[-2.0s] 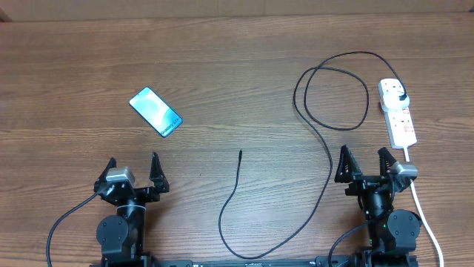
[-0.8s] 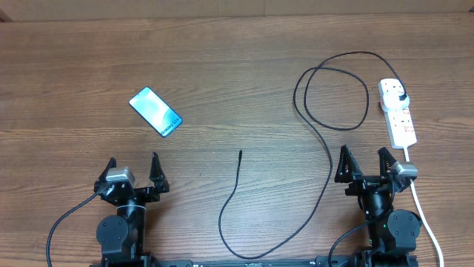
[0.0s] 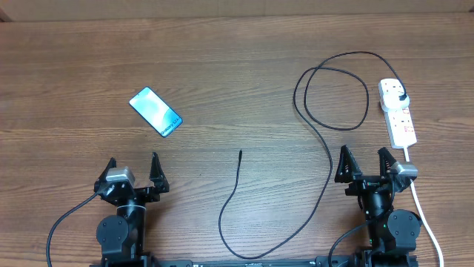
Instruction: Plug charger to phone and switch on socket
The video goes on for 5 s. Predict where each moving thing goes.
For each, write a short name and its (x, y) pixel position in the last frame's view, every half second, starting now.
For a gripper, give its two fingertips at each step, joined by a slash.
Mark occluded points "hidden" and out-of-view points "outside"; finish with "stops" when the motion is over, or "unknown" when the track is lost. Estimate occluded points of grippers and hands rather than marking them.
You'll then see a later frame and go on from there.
robot's left gripper: (116, 160)/(155, 155) (116, 160)/(155, 155) (119, 159)/(158, 155) (119, 158)/(159, 156) (101, 130)/(143, 120) (109, 103)/(147, 90) (115, 113)/(148, 91) (126, 113)/(154, 89) (127, 116)/(153, 90) (126, 120)/(149, 92) (135, 130)/(156, 105)

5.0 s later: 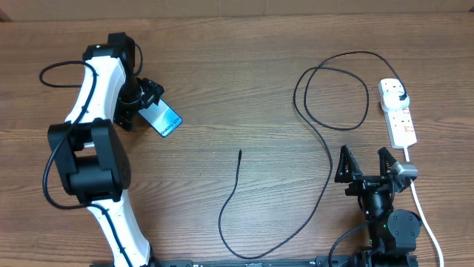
robot's left gripper: (135, 130)/(156, 105) (142, 128)/(162, 102) (150, 128)/(169, 102) (146, 125)/(166, 100) (146, 124)/(165, 98) (149, 124)/(167, 99) stops

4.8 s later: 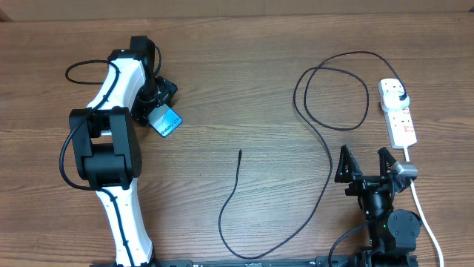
blue-screen smartphone: (156, 112) (156, 112) (156, 111) (157, 110) (158, 110) (158, 92) (199, 83) (212, 78) (212, 79) stops
robot's left gripper: (148, 124)/(168, 101) (150, 126)/(170, 102) (151, 125)/(171, 103) (153, 124)/(169, 104) (154, 123)/(169, 105) (151, 105)/(166, 86) (202, 97)/(210, 70) (210, 90)/(215, 61) stops

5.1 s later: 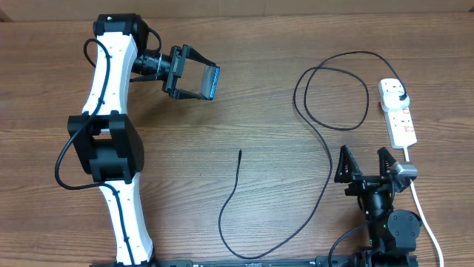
blue-screen smartphone: (210, 82) (206, 91) (204, 99) (247, 111) (275, 125) (284, 128) stops
robot's left gripper: (207, 94)/(214, 65) (203, 103)/(213, 78) (200, 112)/(213, 90) (243, 121)/(254, 100) (272, 132)/(286, 111) (279, 135)/(293, 113) stops
robot's right gripper: (345, 148)/(380, 149) (342, 148)/(365, 153) (295, 110)/(302, 125) (272, 115)/(283, 131) (274, 114)/(287, 131) (277, 117)/(288, 131) (281, 121)/(285, 127) (281, 121)/(286, 127) (283, 121)/(286, 126) (284, 123)/(287, 127) (285, 125)/(286, 126)

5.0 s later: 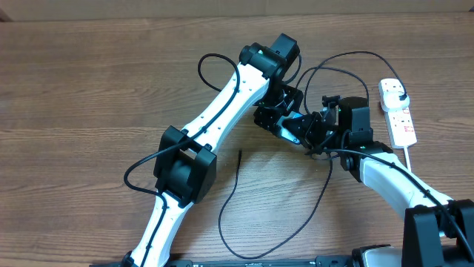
blue-screen smartphone: (286, 126) (286, 126) (287, 127) (285, 120) (278, 98) (283, 81) (285, 77) (296, 72) (308, 67) (313, 64) (315, 64)
robot's left gripper: (282, 134)/(296, 113) (282, 134)/(296, 113) (276, 138)/(296, 110) (250, 111)/(271, 81) (242, 90)/(264, 58) (254, 85)/(276, 52) (260, 76)/(283, 43) (245, 53)/(268, 21) (267, 54)/(288, 25) (288, 63)/(312, 35) (296, 68)/(321, 40)
robot's right gripper: (285, 125)/(286, 126) (285, 125)/(285, 126) (287, 127)/(287, 127) (286, 124)/(286, 124) (284, 98)/(284, 98) (286, 83)/(286, 83) (288, 80)/(288, 80) (301, 75)/(301, 75) (313, 70)/(313, 70) stops

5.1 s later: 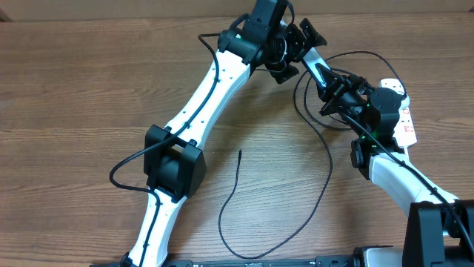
blue-screen smartphone: (315, 64) (313, 65) (311, 66) (310, 66) (311, 67) (311, 69) (275, 65) (211, 54) (186, 50) stops
robot's left gripper: (298, 69)/(323, 41) (300, 67)/(322, 43) (304, 63)/(318, 48) (308, 58)/(313, 52) (311, 55)/(312, 53) (310, 56)/(311, 55) (266, 52)/(266, 52) (203, 41)/(203, 41) (194, 36)/(194, 35) stops
robot's right gripper: (315, 68)/(315, 68) (313, 69)/(313, 69) (312, 68)/(312, 68) (311, 69)/(311, 69) (311, 68)/(311, 69) (315, 60)/(304, 78) (312, 58)/(295, 89) (295, 74)/(289, 100) (264, 108)/(284, 131) (240, 146)/(270, 156) (233, 150)/(263, 157)

